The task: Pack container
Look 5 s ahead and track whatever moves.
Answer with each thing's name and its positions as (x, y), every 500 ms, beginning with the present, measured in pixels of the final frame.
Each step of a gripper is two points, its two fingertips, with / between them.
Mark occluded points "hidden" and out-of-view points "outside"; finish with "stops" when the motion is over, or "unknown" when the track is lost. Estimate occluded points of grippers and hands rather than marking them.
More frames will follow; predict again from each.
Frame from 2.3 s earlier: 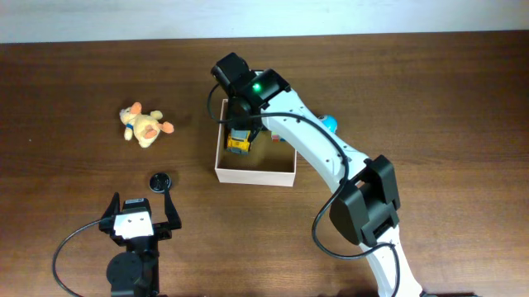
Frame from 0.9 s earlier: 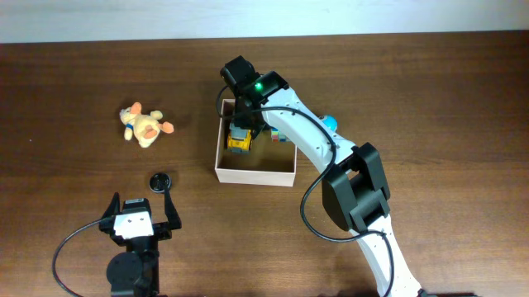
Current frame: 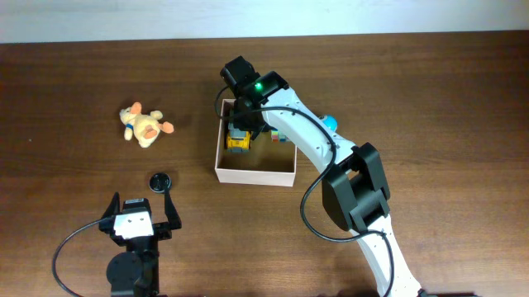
robot's right gripper: (251, 123)/(257, 123) (247, 125)/(254, 125) (250, 126)/(258, 126) (256, 128)/(266, 128) (252, 101)/(267, 98) (334, 76)/(352, 77) (327, 110)/(346, 110) (318, 123)/(338, 122) (316, 129)/(336, 128) (319, 129)/(332, 128) (319, 119)/(333, 118)

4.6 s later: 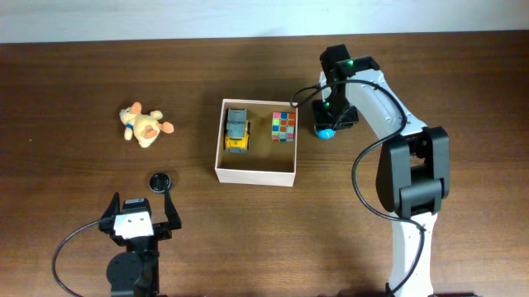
blue ball: (326, 128) hidden hidden hidden hidden hidden (262, 122) (260, 126) stops
robot's right gripper: (319, 129)/(333, 128) (320, 113)/(334, 112) (324, 74)/(340, 72) (275, 87)/(291, 82) (259, 120)/(273, 114) (256, 121)/(269, 115) (254, 122)/(272, 114) (251, 123)/(273, 112) (251, 118)/(275, 107) (342, 33)/(381, 34) (378, 61)/(420, 69)

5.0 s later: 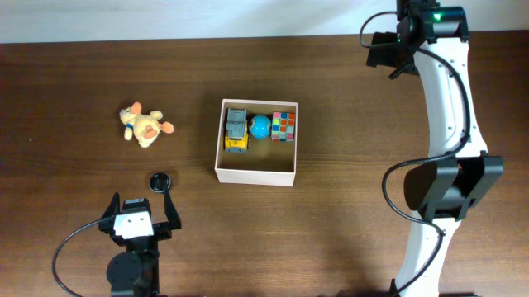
robot's left gripper: (120, 194)/(165, 187) (120, 194)/(165, 187) (114, 181)/(161, 175) (109, 130)/(157, 125) (158, 151)/(195, 147) (158, 161)/(195, 155) (151, 178)/(188, 170) (151, 185)/(184, 177) (157, 191)/(184, 184) (157, 188)/(174, 183) (157, 188)/(175, 182)

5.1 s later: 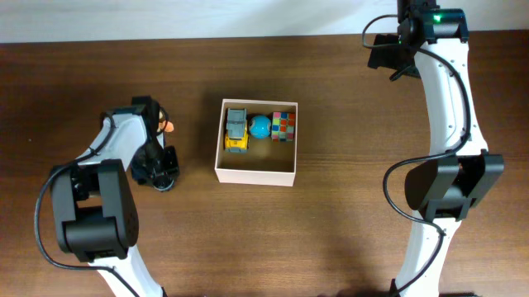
small round black container: (163, 181) (161, 116) hidden hidden (232, 150) (243, 153) (263, 148) (269, 146) stops
robot's left gripper: (157, 186)/(175, 180) (151, 111)/(170, 105) (226, 104)/(245, 105) (226, 130)/(246, 135) (226, 147)/(244, 152) (223, 146)/(247, 153) (233, 100)/(259, 106) (142, 85)/(170, 83) (160, 88)/(187, 89) (232, 101)/(254, 111) (249, 142)/(268, 150)

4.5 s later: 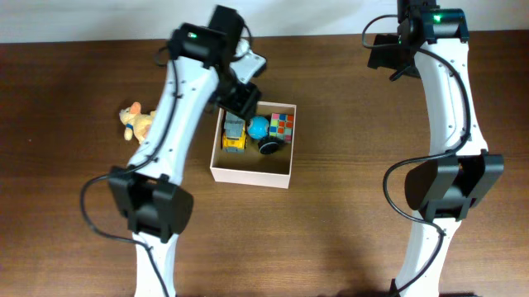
robot's left gripper: (235, 103)/(256, 113) (250, 142)/(269, 151) (264, 144)/(280, 152) (259, 142)/(277, 149) (266, 146)/(284, 151) (268, 148)/(286, 152) (271, 144)/(284, 147) (269, 143)/(286, 147) (268, 141)/(289, 146) (272, 141)/(286, 145) (270, 146)/(282, 149)

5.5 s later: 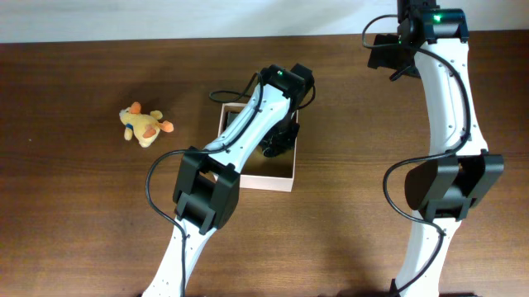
small round black container: (272, 148) (276, 143) (279, 139) (280, 139) (285, 139) stops
robot's left gripper: (269, 149)/(277, 151) (270, 144)/(276, 146) (274, 140)/(274, 140) (275, 139)/(275, 139) (278, 123)/(286, 126) (280, 121)/(287, 124) (279, 101)/(287, 104) (183, 84)/(192, 82) (135, 113)/(148, 107) (143, 133)/(155, 127) (149, 130)/(149, 130)

